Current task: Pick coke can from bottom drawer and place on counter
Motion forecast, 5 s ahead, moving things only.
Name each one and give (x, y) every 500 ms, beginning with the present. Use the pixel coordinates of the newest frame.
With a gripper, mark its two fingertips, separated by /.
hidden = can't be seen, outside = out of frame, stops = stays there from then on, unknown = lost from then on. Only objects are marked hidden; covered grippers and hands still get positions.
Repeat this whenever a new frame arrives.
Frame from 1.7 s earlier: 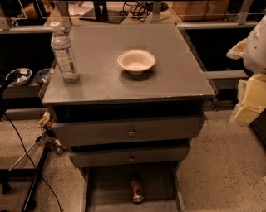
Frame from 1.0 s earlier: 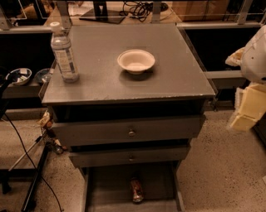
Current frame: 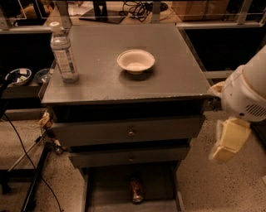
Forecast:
robot gripper with yellow fingers: (213, 158)/(209, 91) (199, 176)/(199, 109) (189, 186)/(192, 122) (180, 193)/(186, 132) (171, 200)/(180, 142) (164, 199)/(176, 145) (156, 198)/(172, 148) (156, 202)/(172, 153) (153, 207)/(168, 160) (148, 210)/(164, 166) (143, 210)/(161, 171)

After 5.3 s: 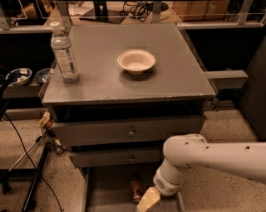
robot gripper with yellow fingers: (140, 210)/(160, 173) (140, 210)/(161, 175) (140, 210)/(162, 178) (140, 210)/(161, 180) (137, 210)/(159, 184) (132, 210)/(157, 189) (130, 209)/(156, 191) (126, 208)/(155, 197) (121, 205)/(157, 204) (121, 206)/(158, 206) (122, 205)/(159, 207)

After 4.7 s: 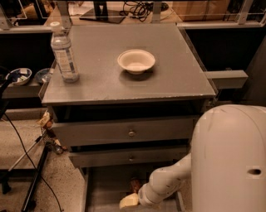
robot gripper with yellow fingers: (120, 207)/(158, 207) (122, 205)/(160, 208) (122, 205)/(159, 209) (121, 207)/(157, 210) (119, 206)/(154, 210) (118, 202)/(153, 208) (119, 195)/(154, 201) (117, 191)/(149, 199) (115, 193)/(147, 201) (116, 192)/(147, 200) (117, 190)/(147, 197)

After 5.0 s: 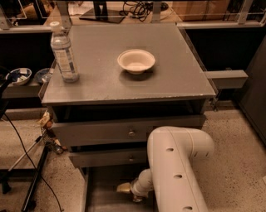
red coke can: (137, 190) (135, 190) (132, 189) (130, 189) (129, 188) (134, 188) (142, 188) (151, 188) (155, 185) (162, 182) (166, 180)
robot gripper with yellow fingers: (117, 190)/(147, 197) (120, 191)/(143, 194) (122, 192)/(139, 192) (123, 192)/(135, 190) (122, 192)/(134, 190) (127, 191)/(139, 190) (135, 191)/(147, 191) (142, 190)/(155, 191) (146, 188)/(160, 188) (153, 184)/(166, 185) (157, 182)/(170, 183)

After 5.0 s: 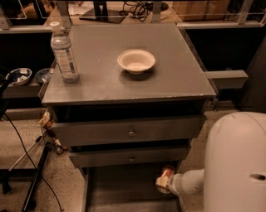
red coke can: (166, 180) (176, 177) (184, 175) (193, 172) (205, 164) (206, 163) (206, 160) (206, 155) (212, 150) (205, 146) (201, 137)
robot gripper with yellow fingers: (157, 182)/(170, 183) (166, 180)/(180, 181) (174, 178)/(188, 179) (182, 175)/(196, 176) (192, 168)/(207, 169) (194, 167)/(209, 168) (193, 164)/(208, 165) (193, 160)/(209, 161) (197, 155)/(214, 157) (190, 152)/(208, 152) (186, 144)/(204, 144)

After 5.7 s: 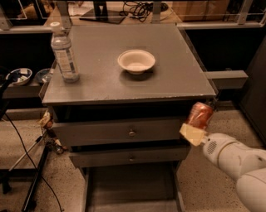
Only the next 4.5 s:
red coke can: (197, 122) (204, 112) (208, 94) (209, 84) (209, 74) (214, 75) (222, 72) (220, 68) (218, 65) (209, 63)
robot gripper with yellow fingers: (181, 130)/(200, 130) (187, 119)/(207, 119) (190, 102)/(210, 102) (191, 93)/(211, 92) (191, 84)/(212, 82) (195, 84)/(216, 83) (202, 81)/(224, 80) (200, 77)/(222, 77) (198, 74)/(221, 75) (190, 72)/(212, 73)

